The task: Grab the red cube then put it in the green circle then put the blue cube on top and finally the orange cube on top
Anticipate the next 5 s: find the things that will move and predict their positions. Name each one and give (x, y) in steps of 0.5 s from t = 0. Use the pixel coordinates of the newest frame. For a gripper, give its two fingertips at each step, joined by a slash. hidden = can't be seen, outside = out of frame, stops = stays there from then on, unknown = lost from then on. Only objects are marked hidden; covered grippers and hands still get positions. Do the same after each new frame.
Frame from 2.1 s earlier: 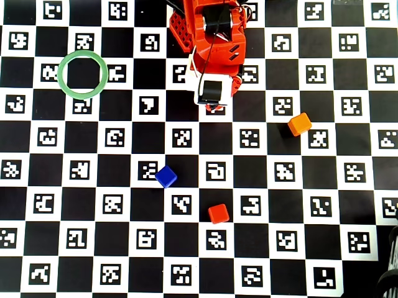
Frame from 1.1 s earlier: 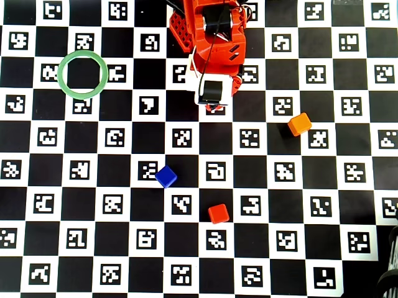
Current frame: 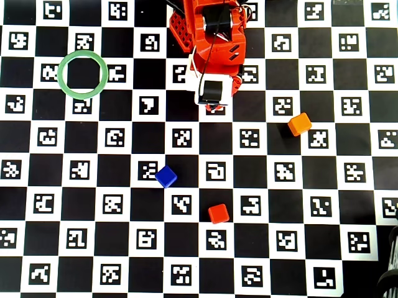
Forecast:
red robot gripper: (216, 109)/(210, 109) (216, 109)/(210, 109) (219, 106)/(212, 106) (228, 100)/(220, 96) (241, 125)/(232, 110) (238, 178)/(233, 147) (236, 231)/(234, 184) (231, 245)/(230, 195) (226, 249)/(224, 199) (222, 253)/(220, 203) (223, 252)/(219, 203)

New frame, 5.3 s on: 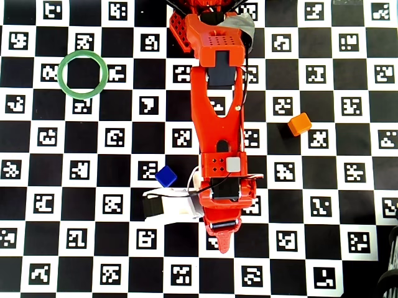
red cube: hidden hidden hidden hidden hidden hidden hidden hidden (84, 68) (82, 58) (84, 64)
red robot gripper: (224, 252)/(218, 203) (226, 252)/(217, 203) (227, 251)/(216, 203) (226, 247)/(217, 204) (222, 227)/(217, 204) (197, 199)/(195, 180) (168, 170)/(169, 150) (124, 128)/(126, 107) (82, 78)/(81, 58) (80, 69)/(79, 49) (82, 75)/(81, 55)

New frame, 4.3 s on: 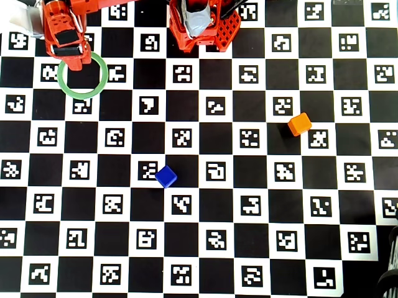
red cube: (81, 56) (83, 62) (85, 68) (87, 73) (83, 69) (83, 69) (82, 71) stops
red robot gripper: (80, 66)/(78, 47) (81, 72)/(80, 52) (83, 78)/(81, 58) (85, 84)/(84, 64) (81, 79)/(80, 60) (81, 79)/(80, 60) (80, 82)/(79, 62) stops

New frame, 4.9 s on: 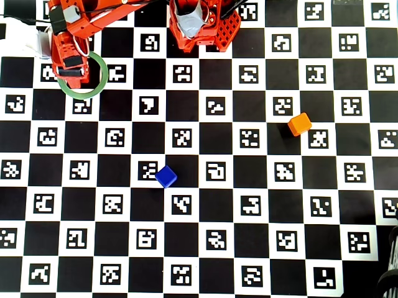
red robot gripper: (79, 84)/(78, 65) (79, 84)/(78, 65) (79, 84)/(78, 65) (78, 93)/(79, 64) (77, 103)/(79, 64) (74, 109)/(77, 64) (68, 113)/(72, 64) (73, 128)/(77, 75) (122, 179)/(124, 123) (166, 200)/(167, 149) (169, 204)/(167, 155)

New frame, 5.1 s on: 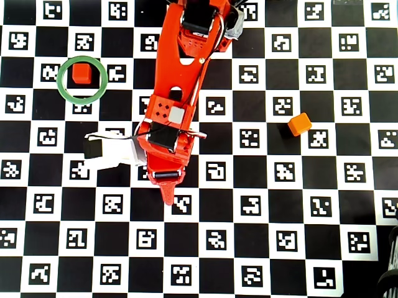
red robot gripper: (169, 204)/(167, 156) (166, 204)/(169, 157) (163, 204)/(171, 158) (160, 204)/(173, 160) (156, 206)/(175, 164) (144, 207)/(170, 166) (143, 204)/(170, 167) (146, 201)/(171, 168) (148, 197)/(172, 169) (155, 188)/(171, 168) (144, 174)/(154, 156)

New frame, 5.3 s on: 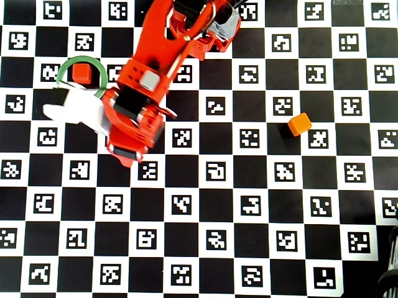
blue cube: hidden hidden (89, 84) (80, 63) (82, 65) (82, 67) (81, 68) (79, 69) (75, 69) (76, 69) (79, 70)
red robot gripper: (129, 163)/(137, 145) (104, 123)/(107, 103) (87, 95)/(87, 74) (79, 73)/(77, 53) (81, 75)/(79, 55) (81, 78)/(79, 58) (80, 79)/(78, 59) stops

